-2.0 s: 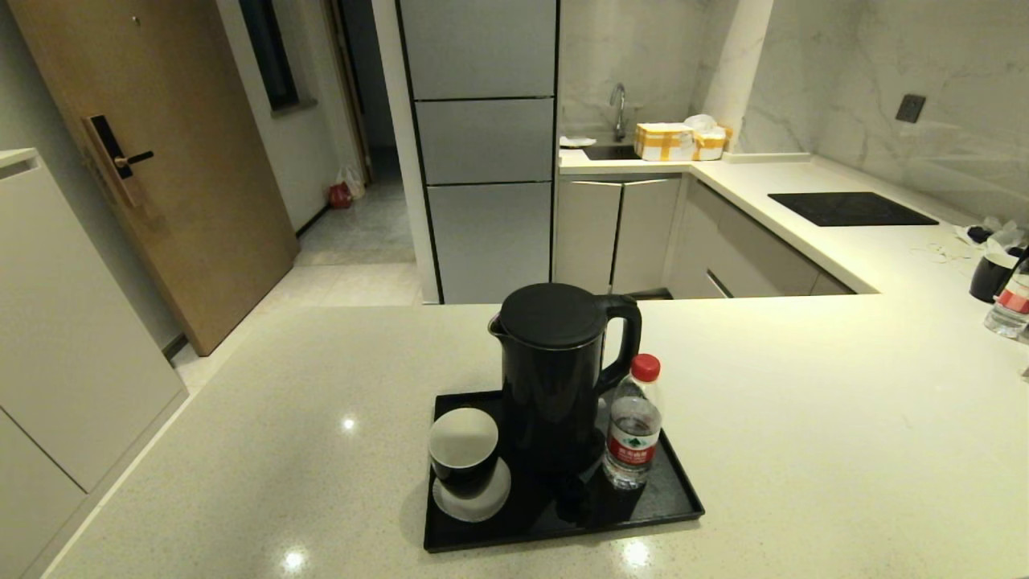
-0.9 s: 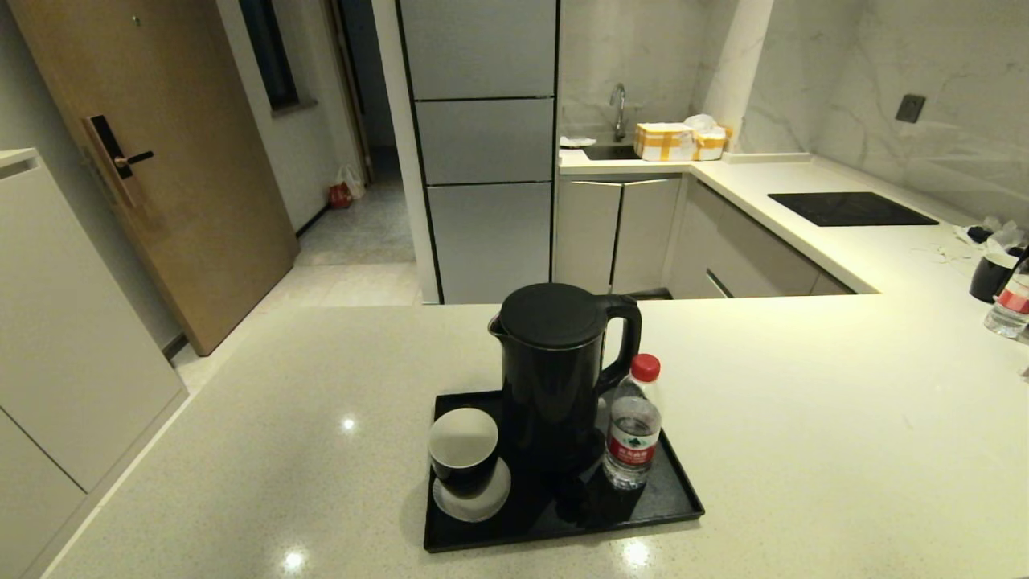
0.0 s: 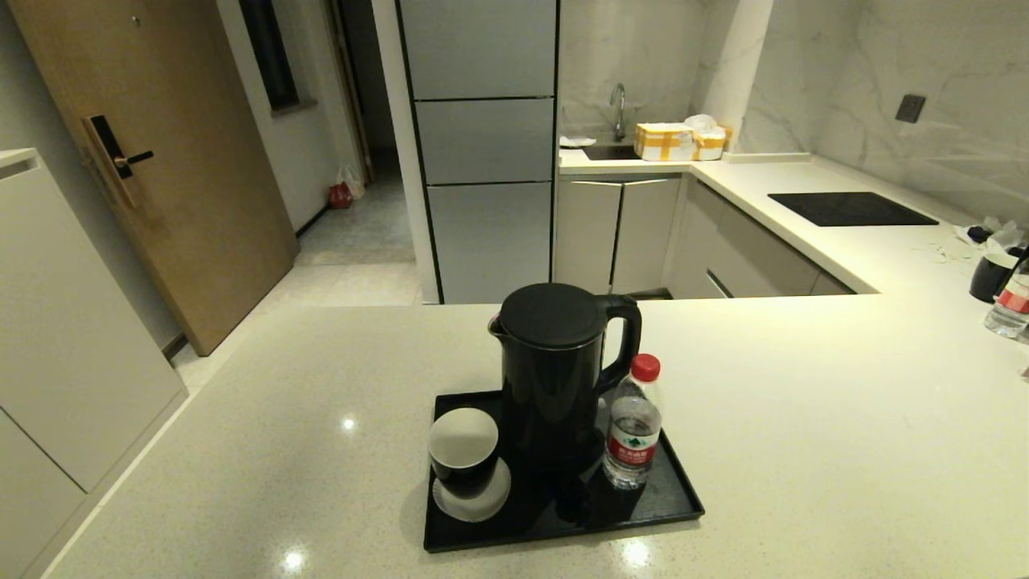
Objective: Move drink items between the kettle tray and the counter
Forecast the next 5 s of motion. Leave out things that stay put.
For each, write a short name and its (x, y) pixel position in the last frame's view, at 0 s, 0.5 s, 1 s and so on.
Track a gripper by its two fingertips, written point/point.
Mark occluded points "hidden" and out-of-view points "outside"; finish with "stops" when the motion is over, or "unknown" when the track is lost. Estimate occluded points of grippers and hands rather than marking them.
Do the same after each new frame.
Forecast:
robot's left gripper: outside outside outside outside outside (299, 576)/(300, 577) (350, 520)/(351, 522) (394, 500)/(405, 513) (417, 465)/(451, 502) (433, 442)/(473, 489) (444, 423)/(486, 475)

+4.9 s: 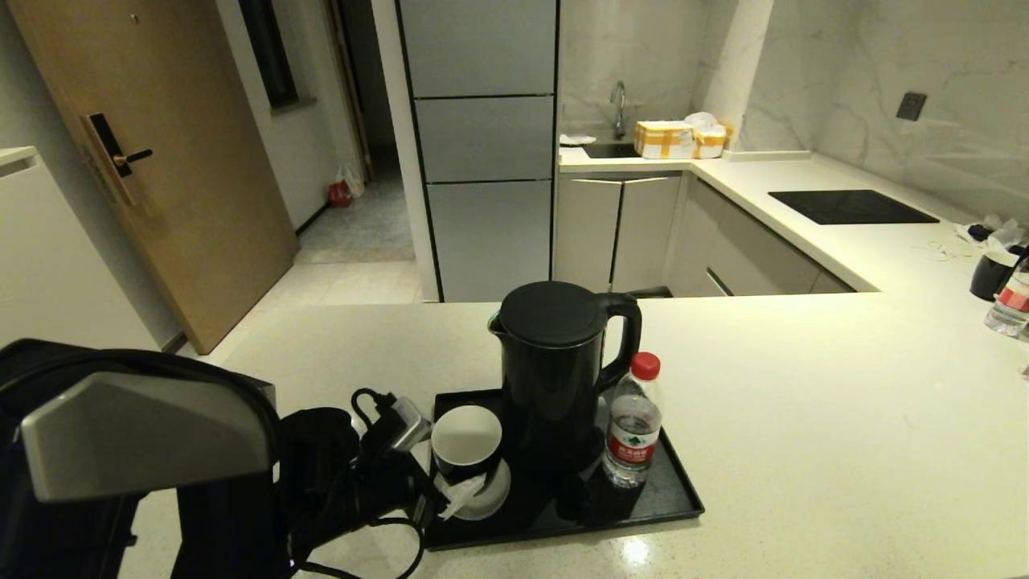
black cup with white interior: (466, 449) (466, 449) (466, 449) (466, 449) (464, 446) (450, 427) (417, 398) (392, 390) (377, 403) (363, 415) (363, 416)
robot's left gripper: (443, 422)/(486, 473) (446, 431)/(489, 484) (455, 419)/(498, 471) (458, 421)/(501, 474) (459, 422)/(496, 467) (444, 407)/(486, 445) (405, 377)/(456, 398) (364, 368)/(418, 381) (347, 392)/(400, 404) (346, 408)/(398, 420) (345, 414)/(400, 427)

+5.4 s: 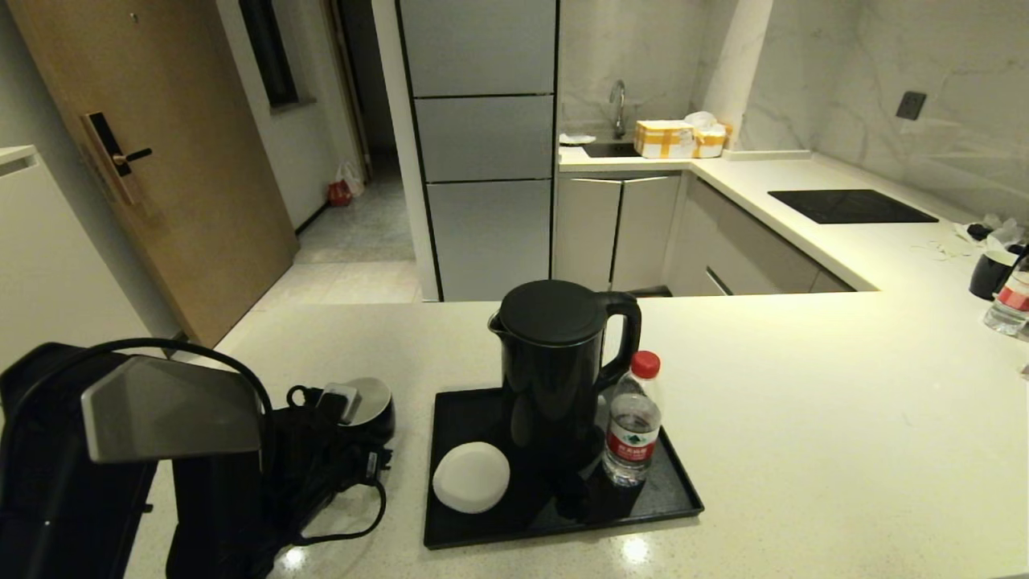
robot's left gripper: (343, 416)/(402, 430) (337, 425)/(399, 439) (331, 437)/(395, 453) (328, 462)/(394, 483) (304, 450)/(349, 458) (196, 312)/(201, 312) outside outside outside stops

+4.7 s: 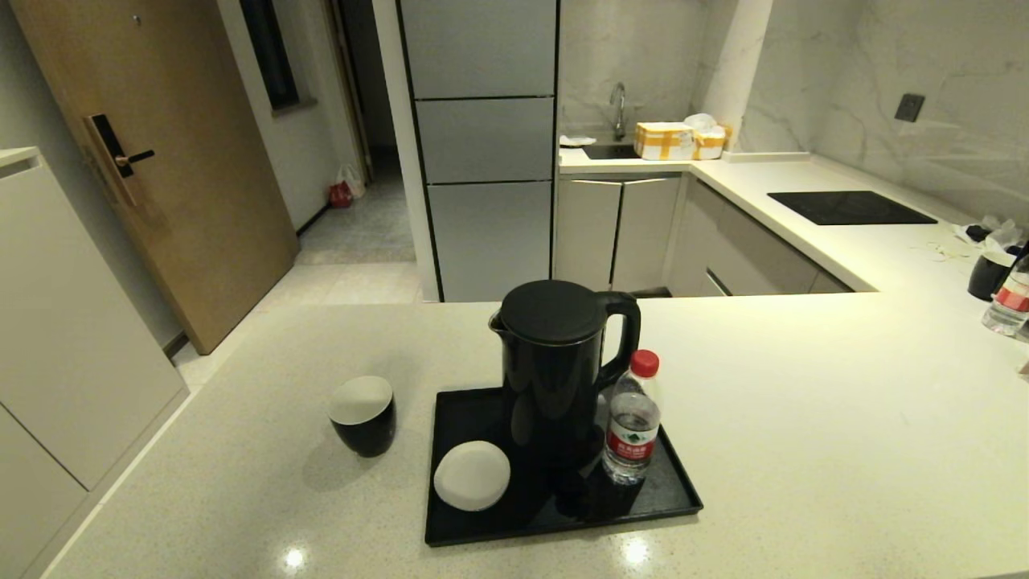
robot's right gripper: outside outside (1011, 536)/(1013, 535) (818, 480)/(820, 479) (705, 432)/(707, 431) (687, 449)/(703, 441) (652, 449)/(688, 427) (627, 449)/(670, 422) (608, 452)/(654, 422) (598, 438)/(647, 410) (605, 426)/(634, 410)

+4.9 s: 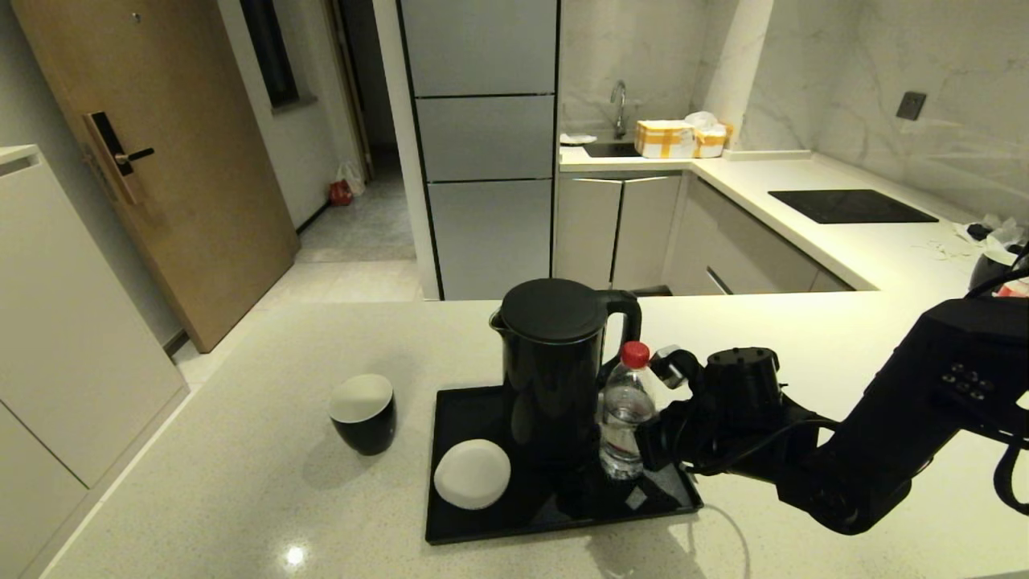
clear water bottle with red cap: (625, 413) (660, 398) (733, 394) (808, 391) (863, 389) stops
robot's right gripper: (603, 427)/(635, 410) (635, 410)/(661, 400) (761, 378)/(795, 378) (826, 380)/(862, 388) (825, 403)/(876, 415) (827, 412)/(896, 429) (844, 413)/(925, 432) (891, 390)/(952, 402) (977, 411)/(979, 411) outside outside

